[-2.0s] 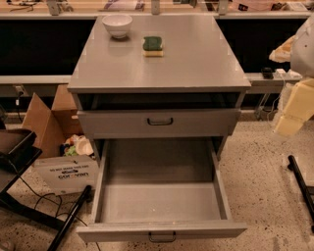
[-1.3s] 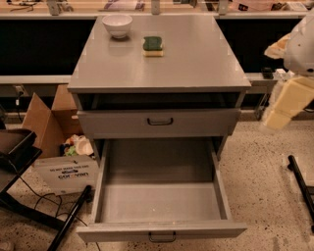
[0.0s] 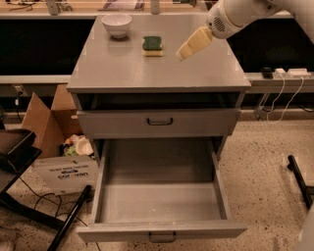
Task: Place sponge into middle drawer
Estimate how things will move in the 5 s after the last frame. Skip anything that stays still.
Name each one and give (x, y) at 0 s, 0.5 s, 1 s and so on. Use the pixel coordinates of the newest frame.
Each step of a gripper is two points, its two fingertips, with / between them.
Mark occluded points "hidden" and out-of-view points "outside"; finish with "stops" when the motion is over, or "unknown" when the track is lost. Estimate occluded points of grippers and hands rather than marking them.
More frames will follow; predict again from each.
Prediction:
green and yellow sponge: (153, 46) (153, 46) (153, 46) (153, 46) (153, 46) (153, 46) (153, 46) (157, 44) (158, 44) (166, 36) (173, 27)
robot gripper: (179, 58)/(202, 7) (179, 57)/(201, 8) (174, 53)/(196, 11) (162, 46)/(189, 16) (155, 41)/(181, 18) (150, 45)/(171, 25) (145, 49)/(162, 32) (147, 48)/(158, 37) (148, 48)/(158, 37) (155, 40)/(166, 29) (163, 32)/(173, 22)

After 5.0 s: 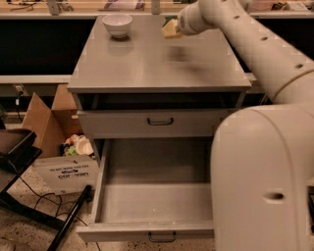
green and yellow sponge: (173, 27) (204, 20) (235, 33) (237, 76) (239, 119) (238, 148) (231, 150) (205, 161) (175, 180) (157, 189) (150, 194)
robot gripper: (163, 32)/(173, 22) (190, 26)/(199, 14) (216, 39)/(226, 26) (220, 81)/(229, 70) (223, 122)/(232, 113) (224, 151)/(232, 142) (218, 153)/(225, 145) (193, 165)/(200, 157) (164, 183)/(170, 176) (147, 193)/(153, 185) (140, 198)/(147, 189)

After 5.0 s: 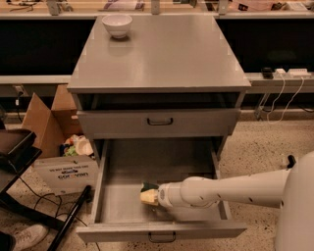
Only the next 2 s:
green and yellow sponge: (150, 194) (149, 194) (148, 196) (148, 200) (148, 204)
robot gripper: (140, 198)/(147, 189) (139, 198)/(146, 189) (139, 203)/(152, 193) (138, 211)/(161, 199) (138, 220)/(170, 205)

